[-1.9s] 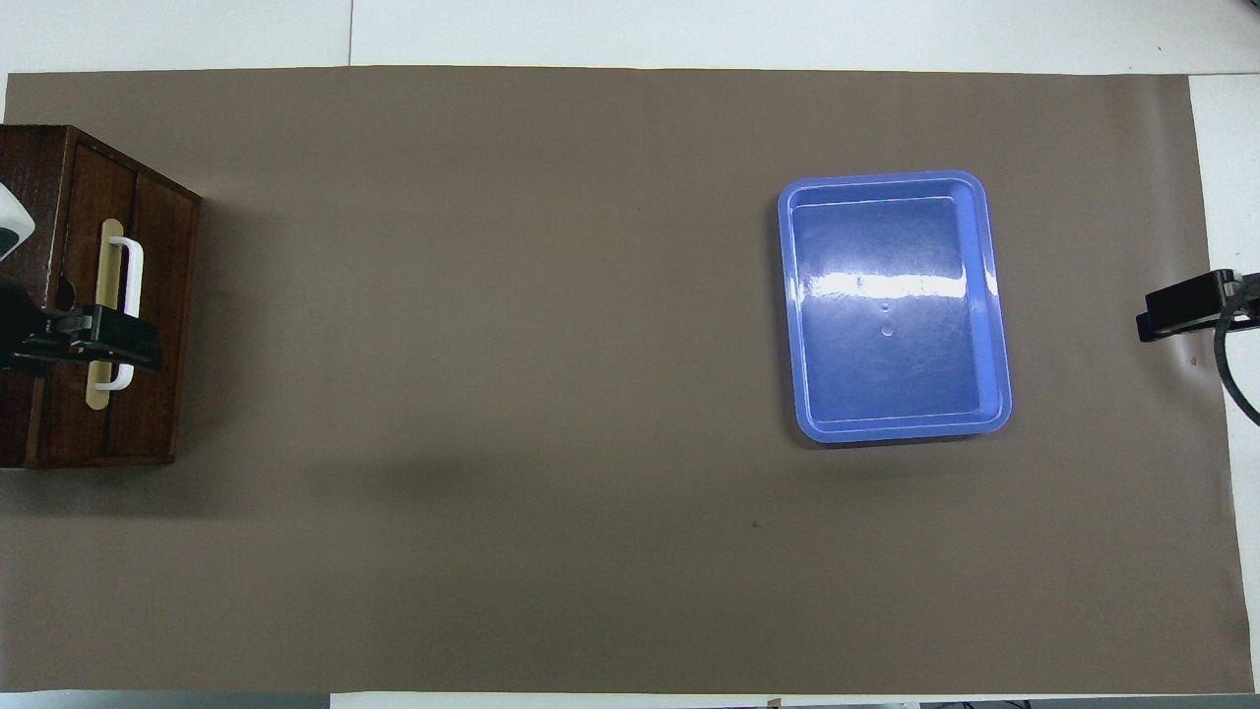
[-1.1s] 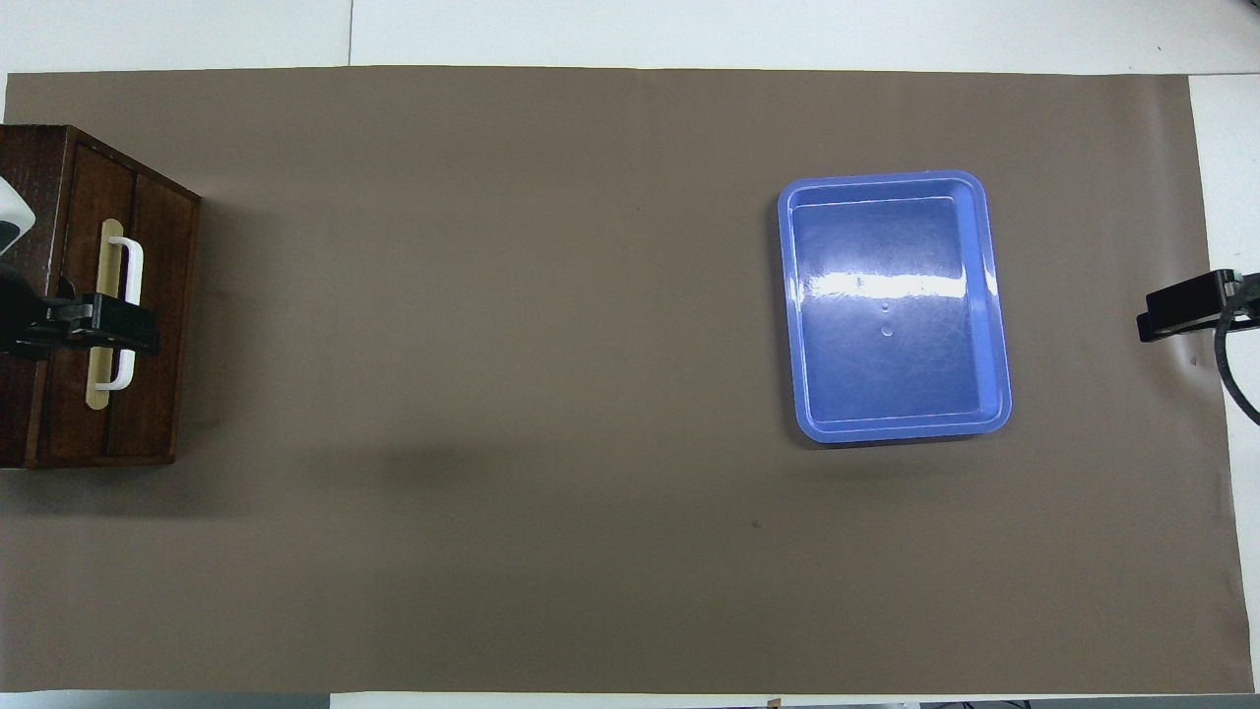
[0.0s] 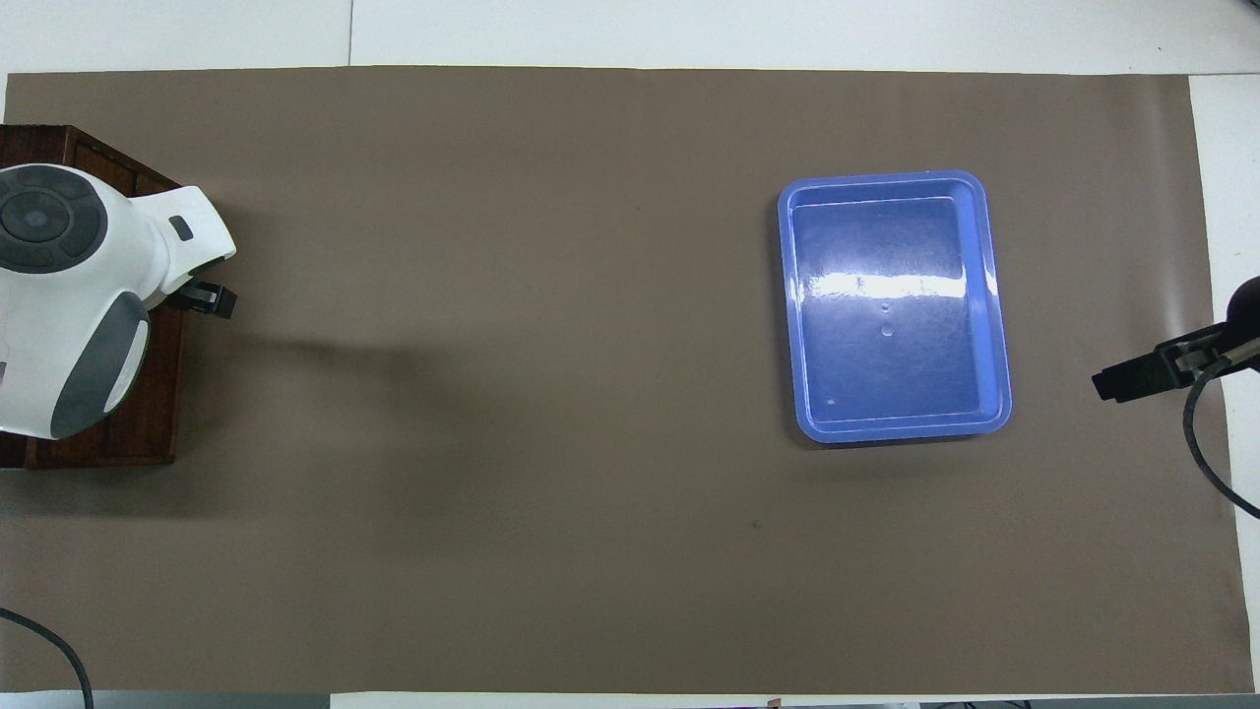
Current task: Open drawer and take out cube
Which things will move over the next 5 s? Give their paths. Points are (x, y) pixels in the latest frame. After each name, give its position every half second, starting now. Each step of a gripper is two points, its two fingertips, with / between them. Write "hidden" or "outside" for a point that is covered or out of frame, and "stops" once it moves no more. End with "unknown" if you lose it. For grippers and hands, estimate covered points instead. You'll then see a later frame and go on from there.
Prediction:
wooden drawer with white handle: (35, 309) (35, 309) (42, 309) (105, 309) (152, 309) stops
robot's left gripper: (204, 301)/(111, 277) (198, 306)/(109, 281) (227, 300)/(141, 277) (298, 293)/(212, 283) (343, 292)/(260, 288) (325, 287)/(237, 285) (207, 243)/(106, 265) (103, 240)/(27, 305) (125, 269)/(84, 346) (131, 278)/(101, 355) (133, 293)/(120, 338)
robot's right gripper: (1203, 351)/(1109, 382) (1061, 385)/(998, 438) (932, 371)/(888, 447) (829, 389)/(808, 482) (788, 388)/(774, 484) (789, 388)/(775, 483) (778, 387)/(767, 482) (752, 374)/(749, 465) (728, 355)/(732, 444) (706, 346)/(716, 433) (699, 347)/(711, 435)

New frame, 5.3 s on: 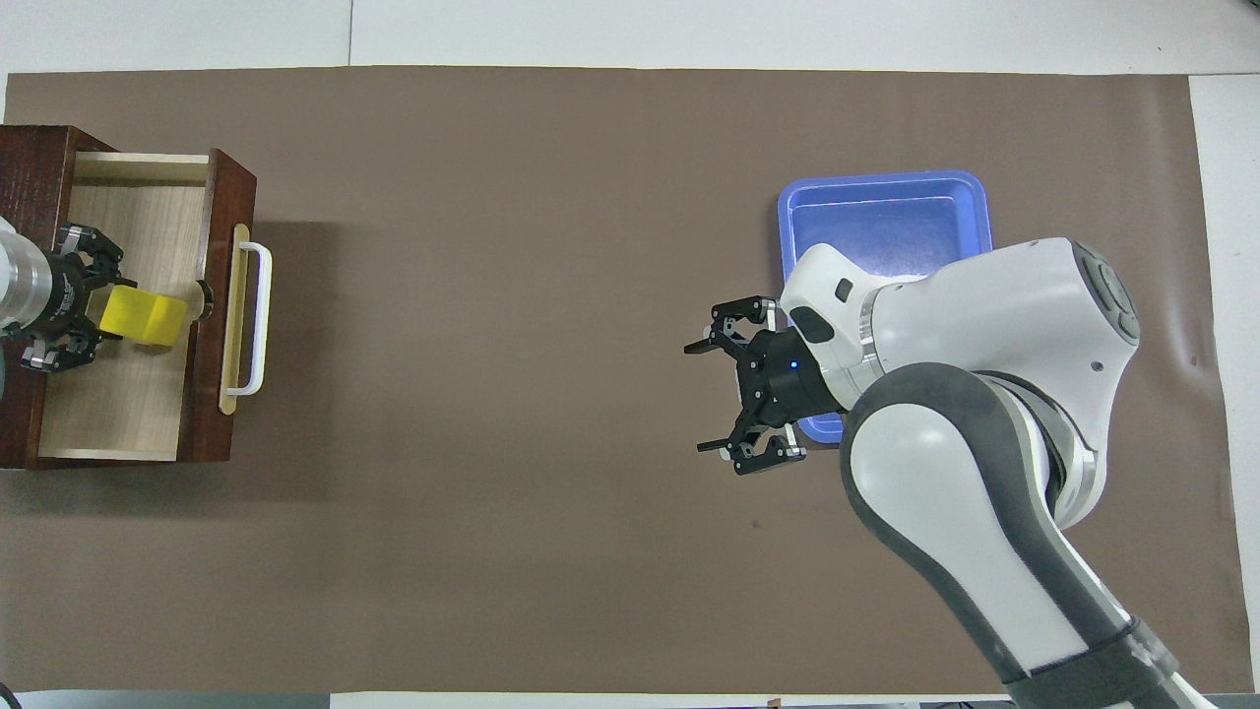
yellow cube: (144, 315) (123, 288) (328, 306) (473, 369) (497, 394) (511, 402) (513, 402) (511, 398) (511, 392) (514, 384) (546, 364)
robot's left gripper: (116, 279)/(104, 325) (110, 246)/(94, 297) (300, 280)/(299, 331) (439, 347)/(444, 394) (466, 375)/(471, 423) (475, 380)/(479, 428) (482, 385)/(486, 433) (477, 376)/(482, 424) (477, 374)/(482, 422) (427, 335)/(429, 421) (281, 292)/(286, 374)
robot's right gripper: (689, 354)/(702, 442) (653, 367)/(668, 456) (609, 375)/(619, 465) (556, 391)/(561, 478) (526, 347)/(529, 431) (516, 340)/(522, 424) (507, 349)/(515, 431) (504, 371)/(508, 423) (504, 372)/(508, 421) (511, 359)/(514, 407) (528, 344)/(530, 393)

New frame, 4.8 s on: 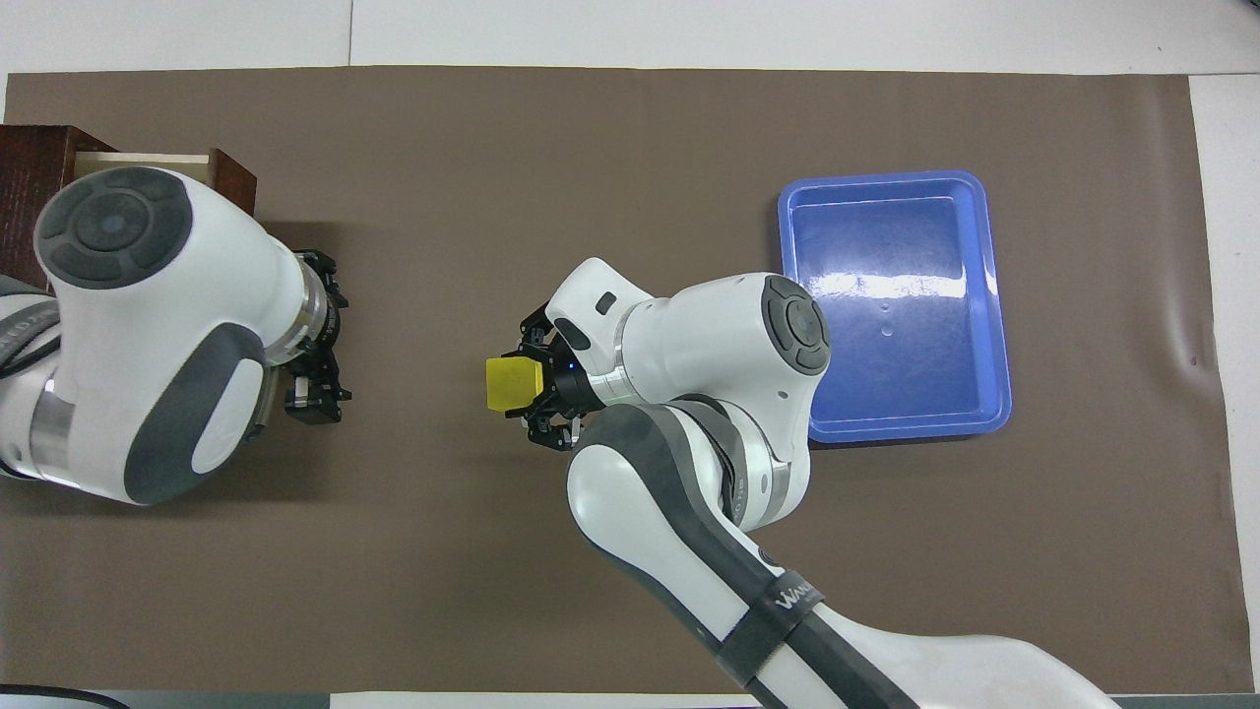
wooden drawer with white handle: (152, 309) (148, 309) (85, 309) (35, 309) stops
yellow cube: (514, 384) (603, 331) (728, 289) (839, 288) (880, 315) (906, 331) stops
robot's left gripper: (312, 298)/(318, 382) (258, 275)/(255, 355) (164, 268)/(165, 349) (88, 274)/(85, 355) (106, 285)/(59, 370) (137, 350)/(33, 403) (158, 357)/(52, 390) (144, 356)/(34, 376) (146, 361)/(40, 377) (140, 360)/(32, 375) (137, 358)/(30, 374)
robot's right gripper: (512, 357)/(515, 406) (588, 312)/(591, 360) (706, 270)/(708, 316) (829, 270)/(829, 313) (883, 302)/(884, 343) (891, 311)/(894, 351) (896, 298)/(900, 365) (898, 287)/(899, 357) (938, 278)/(932, 354) (1006, 260)/(993, 340) (1109, 273)/(1064, 352)

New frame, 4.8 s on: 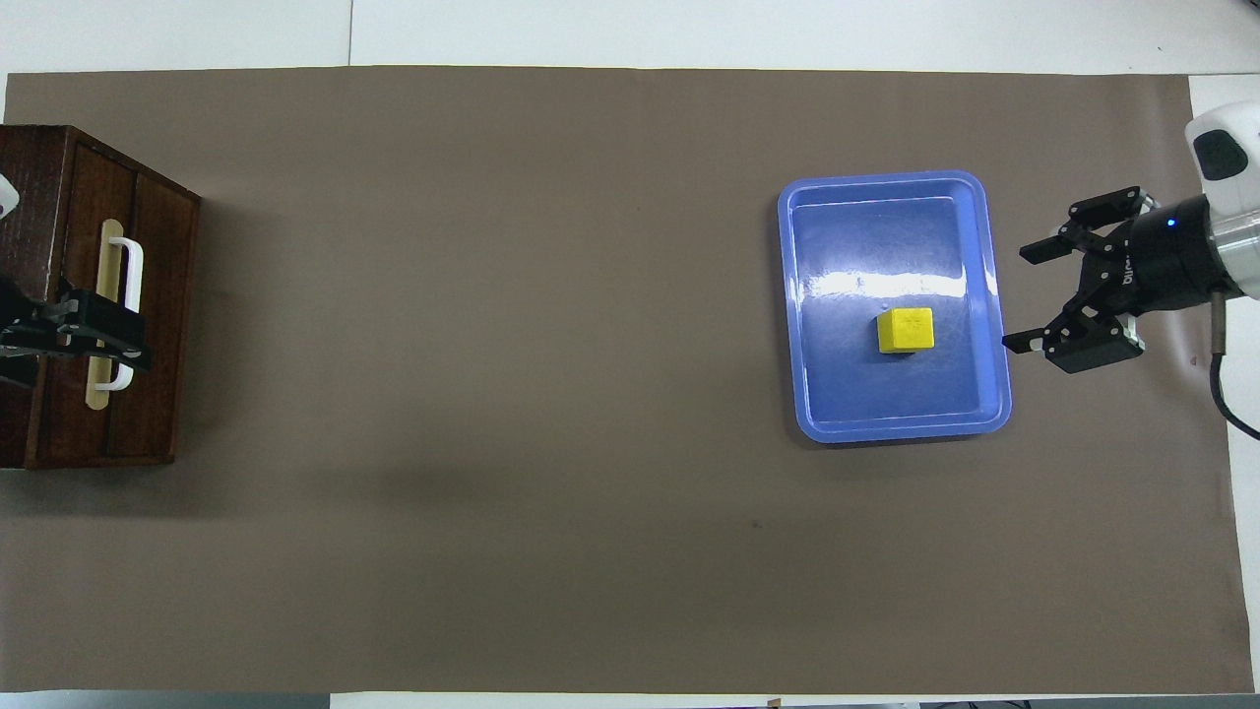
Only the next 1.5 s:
robot's right gripper: (1071, 266)/(1039, 348) (1214, 287)/(1134, 349) outside/(1188, 342) (1247, 319)/(1145, 337)

